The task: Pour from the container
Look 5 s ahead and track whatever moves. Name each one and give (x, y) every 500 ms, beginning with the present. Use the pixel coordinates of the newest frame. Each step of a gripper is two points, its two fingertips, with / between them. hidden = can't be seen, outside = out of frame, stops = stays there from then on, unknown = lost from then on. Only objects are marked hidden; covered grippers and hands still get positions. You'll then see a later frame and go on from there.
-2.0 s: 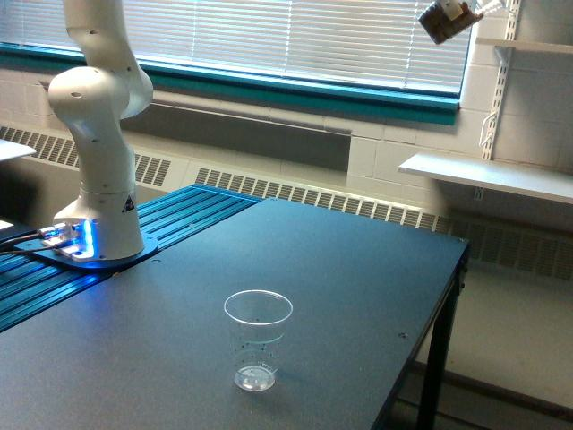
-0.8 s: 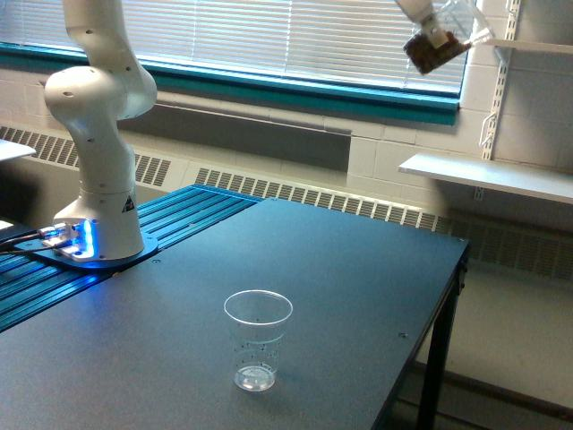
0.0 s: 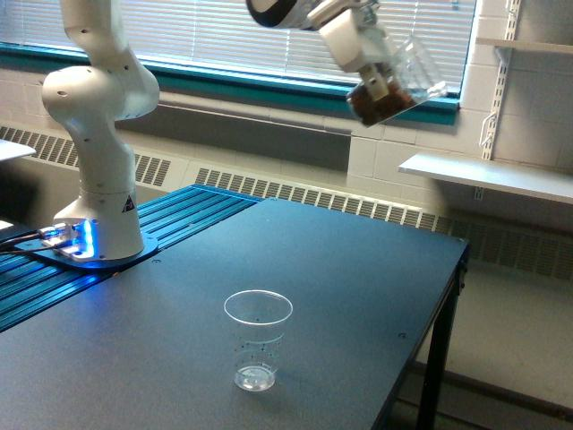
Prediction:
clear pouring cup: (397, 83) (347, 115) (302, 149) (268, 174) (239, 200) (226, 227) (216, 242) (214, 250) (218, 252) (224, 258) (229, 262)
brown almonds: (379, 102) (329, 132) (283, 166) (250, 188) (221, 211) (208, 233) (198, 247) (196, 251) (202, 254) (213, 262) (219, 267)
white robot gripper: (381, 98)/(396, 82) (325, 130)/(350, 115) (275, 165)/(305, 150) (240, 188)/(274, 179) (208, 212)/(246, 207) (194, 236)/(234, 230) (184, 249)/(225, 243) (182, 254)/(223, 249) (187, 255)/(227, 252) (195, 261)/(231, 257) (201, 264)/(235, 260)

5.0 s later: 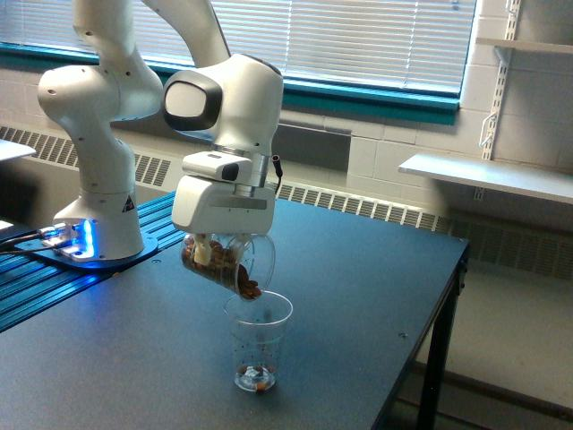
brown almonds: (219, 267) (227, 271) (234, 288) (235, 299) (236, 308) (238, 315) (241, 324) (245, 334) (249, 342) (252, 348) (256, 355)
white robot gripper: (201, 264)/(235, 260) (207, 262)/(239, 260) (206, 262)/(237, 260) (204, 263)/(235, 261) (203, 263)/(233, 263) (203, 263)/(233, 264) (204, 263)/(232, 264) (206, 264)/(231, 265) (209, 264)/(232, 266) (211, 261)/(231, 264) (213, 260)/(230, 263)

